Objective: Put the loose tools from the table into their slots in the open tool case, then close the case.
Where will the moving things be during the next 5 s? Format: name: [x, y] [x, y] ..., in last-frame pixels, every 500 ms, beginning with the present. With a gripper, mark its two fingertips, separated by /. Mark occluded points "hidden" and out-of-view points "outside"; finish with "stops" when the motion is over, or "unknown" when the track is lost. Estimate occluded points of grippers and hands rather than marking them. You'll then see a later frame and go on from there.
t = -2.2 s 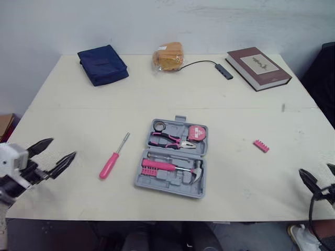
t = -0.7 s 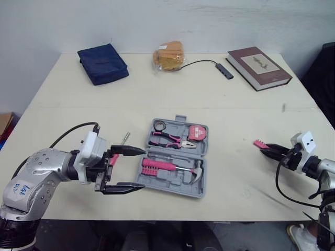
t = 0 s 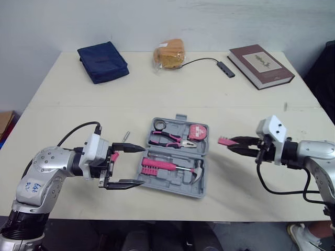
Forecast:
pink bit holder: [228, 142] [192, 169] [183, 172] [175, 175] stops
left gripper: [146, 150]/[146, 182] [141, 153]/[140, 184] [141, 154]/[141, 185] [140, 156]/[141, 187] [138, 154]/[140, 184] [138, 153]/[139, 183] [137, 152]/[139, 181] [128, 149]/[132, 177] [78, 146]/[93, 167] [1, 163]/[29, 170] [56, 151]/[80, 162]
right gripper: [230, 139]/[227, 147] [194, 164]/[192, 174] [186, 167]/[183, 177] [178, 169]/[175, 179] [176, 168]/[174, 178] [177, 168]/[176, 175] [178, 169]/[178, 172] [182, 166]/[183, 169] [237, 142]/[230, 157] [318, 133]/[298, 152] [255, 121]/[243, 145]

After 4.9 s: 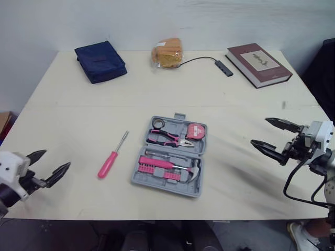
pink-handled screwdriver: [114, 156] [114, 156] [117, 150] [135, 133] [151, 160] [161, 178] [163, 181] stops
left gripper: [47, 150]/[71, 162] [95, 153]/[115, 161] [107, 154]/[116, 159] [123, 137]/[130, 145] [138, 157]/[141, 167] [148, 170]/[148, 182] [155, 169]/[153, 186] [164, 168]/[160, 185] [164, 177]/[164, 181] [162, 172]/[161, 177] [156, 159]/[156, 163]
right gripper: [265, 119]/[250, 141] [218, 129]/[215, 161] [218, 132]/[215, 164] [232, 133]/[227, 164] [231, 148]/[229, 179] [231, 156]/[230, 187] [231, 155]/[230, 184] [231, 155]/[229, 184] [232, 156]/[229, 184] [231, 155]/[227, 181] [229, 154]/[224, 174]

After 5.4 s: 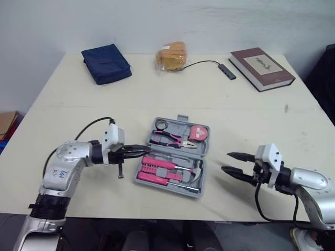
pink bit holder: [173, 176] [173, 176] [175, 181] [176, 184] [176, 184] [176, 184] [176, 184] [178, 175] [180, 169] [180, 169] hidden
pink-handled screwdriver: [165, 181] [165, 181] [167, 187] [168, 192] [169, 192] [169, 192] [169, 192] [171, 183] [173, 176] [173, 177] hidden
grey tool case: [172, 156] [172, 156] [172, 160] [172, 163] [172, 163] [172, 163] [173, 163] [176, 151] [177, 144] [177, 158] [178, 169]
left gripper: [151, 148]/[151, 152] [149, 144]/[150, 147] [146, 150]/[147, 151] [131, 150]/[135, 157] [110, 129]/[127, 139] [137, 137]/[147, 140] [144, 140]/[150, 141] [146, 130]/[150, 132] [146, 125]/[150, 127] [131, 136]/[138, 146] [116, 141]/[125, 156]
right gripper: [227, 154]/[221, 168] [211, 156]/[209, 161] [201, 156]/[201, 158] [214, 152]/[210, 160] [237, 142]/[223, 154] [208, 140]/[199, 144] [202, 142]/[198, 145] [206, 134]/[202, 137] [209, 129]/[205, 132] [220, 137]/[213, 148] [237, 155]/[228, 173]

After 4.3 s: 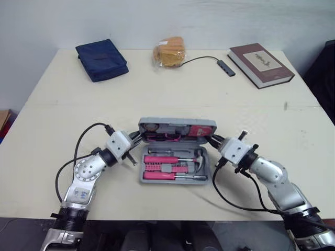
grey tool case: [176, 151] [178, 169] [178, 169] [178, 169] [171, 158] [174, 156] [175, 156] [170, 155] [166, 154] stops
left gripper: [143, 130]/[147, 134] [113, 145]/[124, 164] [120, 135]/[127, 145] [152, 135]/[153, 137] [151, 149]/[151, 152] [161, 143]/[161, 145] [182, 145]/[182, 147] [186, 148]/[187, 150] [175, 145]/[177, 149] [141, 141]/[147, 153] [106, 138]/[117, 158]
right gripper: [209, 134]/[205, 137] [237, 143]/[226, 164] [237, 173]/[231, 185] [205, 193]/[204, 196] [195, 161]/[194, 163] [204, 159]/[204, 161] [202, 164]/[201, 166] [191, 163]/[190, 165] [190, 159]/[188, 163] [220, 146]/[215, 161] [249, 132]/[242, 159]

